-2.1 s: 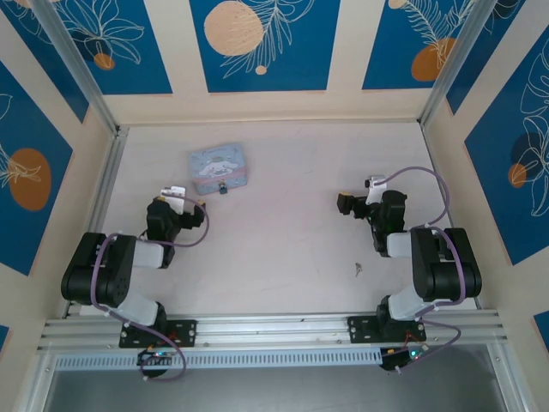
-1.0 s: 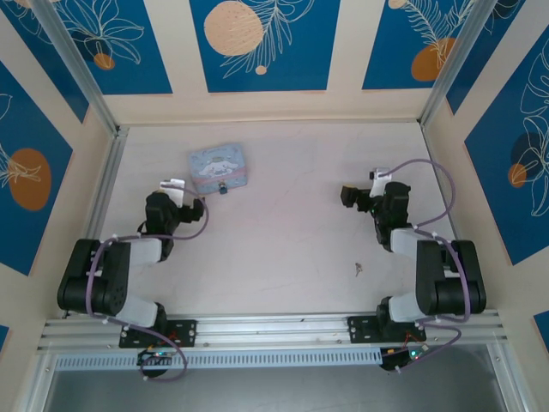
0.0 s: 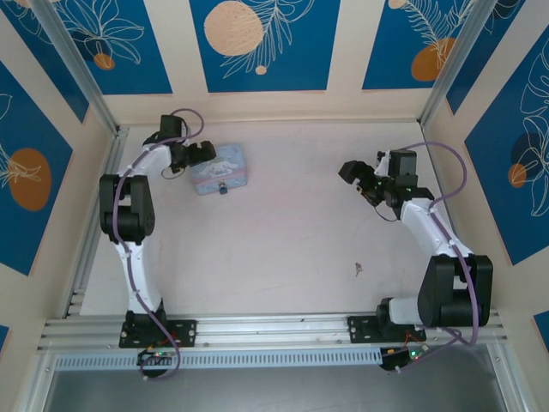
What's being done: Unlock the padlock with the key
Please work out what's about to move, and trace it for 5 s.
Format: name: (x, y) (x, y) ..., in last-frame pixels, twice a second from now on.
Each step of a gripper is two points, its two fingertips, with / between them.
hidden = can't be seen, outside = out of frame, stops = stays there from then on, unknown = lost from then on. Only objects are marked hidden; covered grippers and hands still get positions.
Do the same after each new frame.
light blue cartoon tin box: (218, 169) (240, 174) (261, 179) (274, 182) (270, 189) (269, 200) (276, 206) (283, 213) (287, 216) stops
small metal padlock: (223, 189) (247, 193) (271, 197) (284, 200) (275, 208) (266, 222) (274, 228) (282, 235) (287, 239) stops
robot's left gripper: (187, 164)/(211, 155) (236, 188)/(259, 183) (235, 194)/(260, 186) (241, 189)/(265, 178) (242, 191)/(265, 179) (242, 199)/(266, 189) (257, 212)/(281, 203) (254, 219)/(278, 209) (243, 215)/(268, 205) stops
robot's right gripper: (341, 172)/(357, 187) (326, 179)/(343, 193) (318, 156)/(334, 168) (297, 159)/(307, 169) (288, 175)/(296, 183) (284, 202)/(296, 210) (297, 209)/(313, 219) (303, 210)/(321, 221) (300, 211)/(317, 222) (312, 209)/(330, 221) (344, 250)/(361, 259)

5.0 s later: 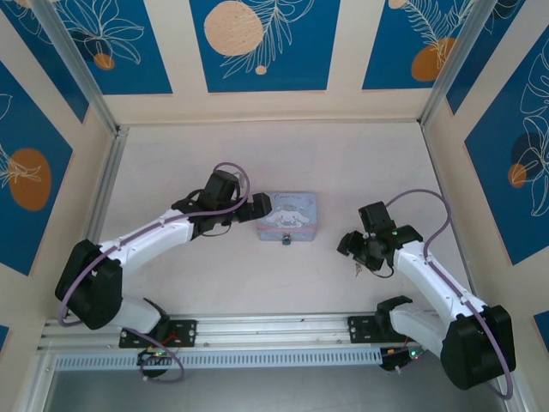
small silver keys on a ring: (359, 269) (359, 269) (359, 269) (356, 268) (346, 266) (329, 262) (311, 257) (311, 257) hidden hidden (314, 257)
robot's right gripper: (344, 249)/(360, 258) (350, 257)/(365, 266) (350, 261)/(363, 269) (351, 263)/(361, 269) (341, 265)/(345, 267) (307, 254)/(321, 259) (305, 254)/(319, 257) (303, 253)/(317, 255) (307, 256)/(323, 258) (307, 262)/(323, 263) (319, 263)/(335, 265)

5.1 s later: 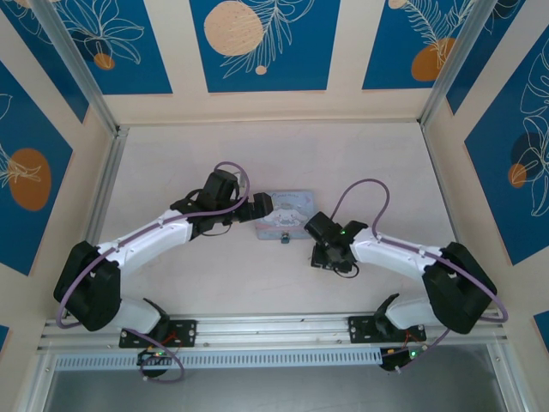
robot's right gripper: (320, 261)/(336, 264) (313, 250)/(328, 252) (311, 257)/(323, 258) (313, 257)/(322, 256) (314, 254)/(315, 254) (313, 252)/(314, 252) (309, 257)/(322, 257) (312, 256)/(323, 256) (317, 256)/(319, 256) (315, 254)/(316, 254) (313, 249)/(313, 249)

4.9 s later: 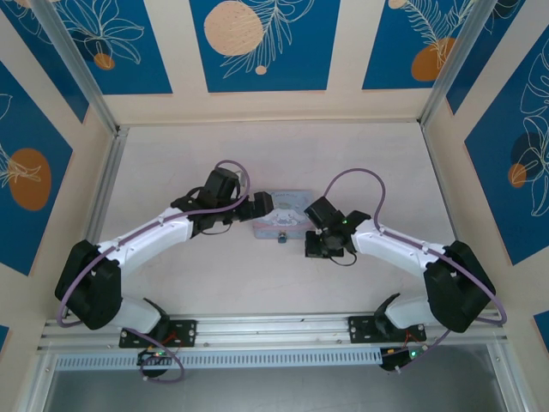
robot's left gripper: (244, 212)/(269, 205) (261, 215)/(276, 196) (274, 200)/(278, 185) (280, 195)/(281, 185) (285, 192)/(285, 184) (286, 190)/(286, 188) (285, 191)/(285, 191) (283, 176)/(283, 176) (285, 180)/(285, 180) stops
robot's right gripper: (313, 251)/(314, 251) (306, 218)/(306, 218) (296, 189)/(296, 189) (291, 184)/(291, 184) (290, 184)/(290, 184) (290, 185)/(290, 185) (290, 182)/(298, 197) (301, 175)/(313, 195) (304, 168)/(318, 190) (294, 169)/(308, 190) (299, 166)/(313, 184)

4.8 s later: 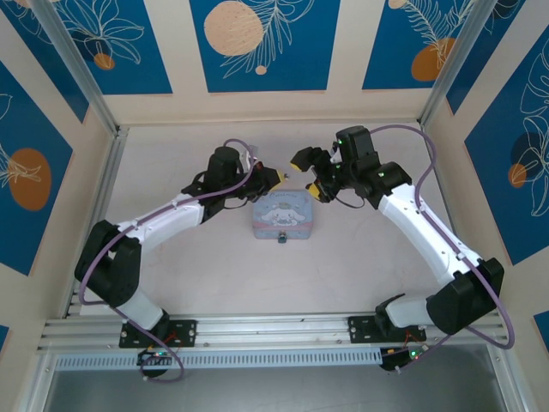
small silver keys on a ring: (285, 176) (286, 182) (289, 186) (292, 191) (292, 191) (293, 191) (296, 193) (287, 191) (281, 188) stops
robot's left gripper: (282, 179)/(282, 179) (281, 183)/(281, 183) (285, 185)/(285, 185) (286, 192)/(286, 192) (288, 190)/(288, 190) (289, 190)/(289, 190) (274, 177)/(282, 172) (275, 178)/(280, 169) (273, 177)/(277, 168) (277, 179)/(280, 172) (281, 179)/(282, 176)
robot's right gripper: (293, 165)/(307, 186) (314, 172)/(323, 183) (303, 167)/(307, 171) (296, 175)/(298, 178) (292, 183)/(294, 185) (294, 189)/(294, 189) (297, 189)/(298, 190) (288, 185)/(288, 185) (285, 183)/(285, 183) stops

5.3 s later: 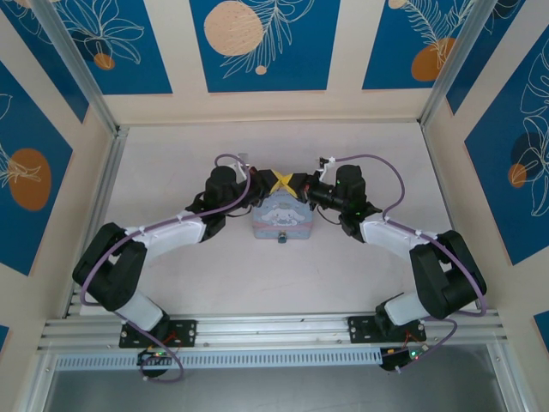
small silver keys on a ring: (282, 183) (287, 180) (290, 177) (292, 177) (292, 177) (292, 176) (292, 176) (292, 176) (296, 187) (302, 203) (305, 217)
robot's left gripper: (281, 177)/(281, 177) (283, 174)/(283, 174) (287, 172)/(287, 172) (290, 172)/(290, 172) (290, 169)/(290, 169) (290, 169)/(290, 169) (290, 170)/(290, 170) (289, 170)/(289, 170) (274, 178)/(284, 168) (256, 232)/(275, 228) (263, 252)/(284, 253)
robot's right gripper: (284, 180)/(284, 181) (310, 173)/(313, 183) (304, 170)/(306, 175) (292, 169)/(293, 174) (293, 171)/(293, 174) (292, 172)/(293, 174) (292, 172)/(292, 174) (292, 173)/(292, 173) (300, 181)/(300, 181) (306, 202)/(306, 202) (308, 216)/(308, 216)

